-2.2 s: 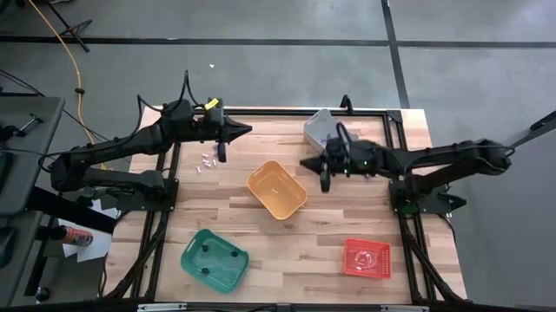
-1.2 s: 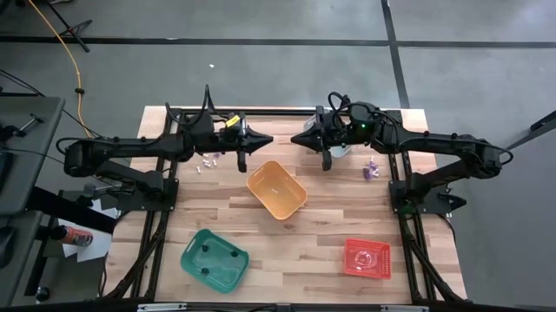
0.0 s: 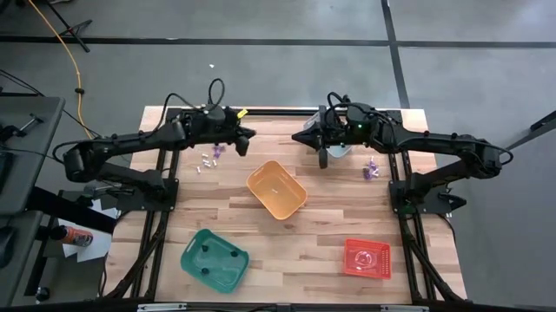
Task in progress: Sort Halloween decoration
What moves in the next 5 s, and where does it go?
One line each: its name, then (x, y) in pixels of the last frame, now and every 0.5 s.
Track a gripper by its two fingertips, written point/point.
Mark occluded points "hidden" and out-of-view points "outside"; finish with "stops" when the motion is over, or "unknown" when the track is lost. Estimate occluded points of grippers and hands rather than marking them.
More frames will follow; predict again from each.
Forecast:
small white skull: (214, 162) (214, 162) hidden hidden hidden hidden hidden hidden hidden (272, 144) hidden
robot's left gripper: (255, 132)/(256, 133) (216, 151)/(222, 153) (211, 162)/(219, 161) (212, 164)/(218, 164) (215, 164)/(215, 164) (215, 164)/(215, 164) (218, 159)/(218, 159) (248, 121)/(248, 121) (264, 136)/(264, 136) (265, 137)/(265, 137) (273, 168)/(273, 168)

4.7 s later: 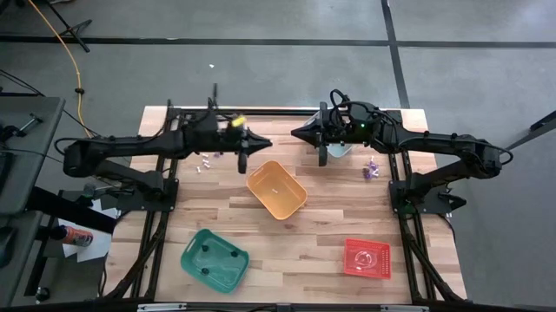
small white skull: (272, 144) hidden hidden hidden (273, 191) stops
robot's left gripper: (271, 143)/(271, 143) (273, 179)/(273, 179) (272, 185)/(272, 186) (271, 173)/(272, 179) (255, 127)/(256, 133) (252, 133)/(252, 133) stops
robot's right gripper: (292, 132)/(292, 132) (292, 133)/(292, 133) (293, 134)/(293, 134) (293, 133)/(293, 133) (297, 127)/(297, 127) (297, 127)/(297, 127) (311, 139)/(312, 137) (350, 171)/(361, 168) (362, 170)/(373, 169) stops

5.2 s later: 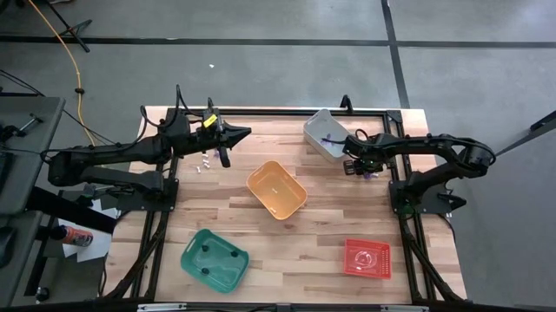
small black spider: hidden hidden hidden hidden (334, 133) (307, 138) (299, 137) (287, 155) (261, 216) (228, 255) (225, 266)
robot's right gripper: (362, 171)/(369, 170) (365, 170)/(367, 170) (365, 170)/(368, 170) (366, 161)/(369, 160) (344, 132)/(346, 131) (304, 138)/(304, 135) (300, 136)/(300, 133) (290, 149)/(290, 146) (263, 218)/(263, 215) (225, 257)/(224, 252) (227, 267)/(225, 263)

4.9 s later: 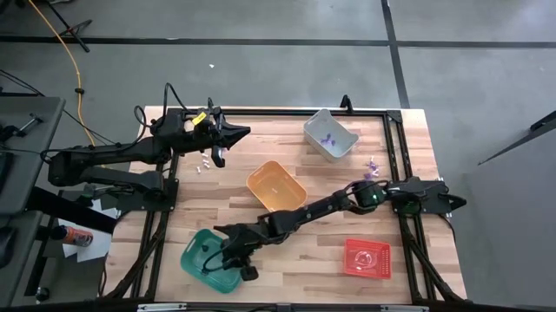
small black spider: (225, 266) hidden hidden (235, 272) stops
robot's left gripper: (250, 130)/(250, 130) (250, 130)/(250, 130) (250, 130)/(250, 130) (250, 130)/(250, 130) (250, 130)/(250, 130) (251, 129)/(251, 129) (251, 129)/(251, 129) (254, 143)/(254, 143) (254, 142)/(254, 142) (221, 146)/(223, 147) (201, 167)/(208, 166)
robot's right gripper: (225, 267)/(224, 263) (228, 267)/(227, 263) (229, 271)/(225, 258) (258, 237)/(255, 225) (304, 230)/(303, 229) (327, 185)/(327, 185) (310, 141)/(310, 141) (300, 138)/(300, 138) stops

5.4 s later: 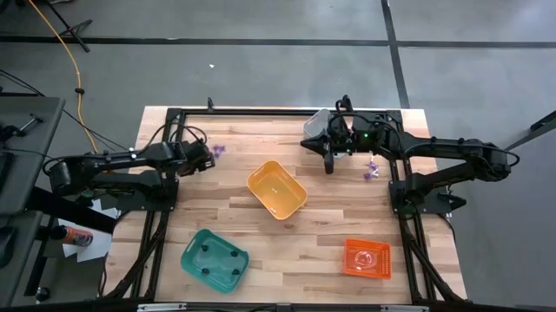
small white skull: hidden hidden hidden hidden hidden hidden (263, 137) (269, 147) (275, 160) (277, 169) (276, 191)
robot's left gripper: (194, 169)/(202, 167) (195, 169)/(202, 167) (196, 170)/(200, 169) (198, 170)/(198, 170) (197, 169)/(197, 169) (205, 133)/(206, 133) (255, 124)/(256, 124) (271, 149)/(271, 149) (273, 151)/(273, 151) (278, 179)/(278, 179) (277, 186)/(277, 186)

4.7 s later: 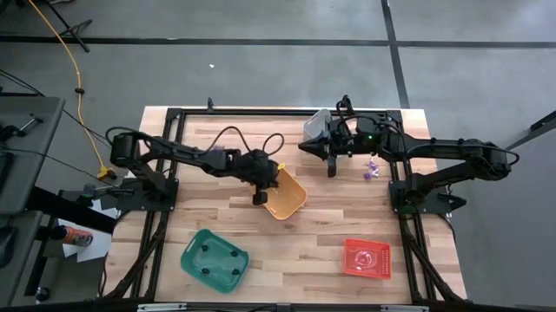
robot's left gripper: (277, 185)/(277, 185) (277, 185)/(277, 186) (277, 172)/(278, 180) (257, 128)/(258, 136) (247, 141)/(247, 142) (246, 135)/(246, 135) stops
robot's right gripper: (299, 146)/(299, 146) (299, 147)/(299, 146) (299, 147)/(299, 147) (299, 147)/(299, 147) (299, 145)/(299, 144) (299, 145)/(299, 145) (310, 150)/(310, 150) (360, 174)/(360, 174) (379, 174)/(379, 174) stops

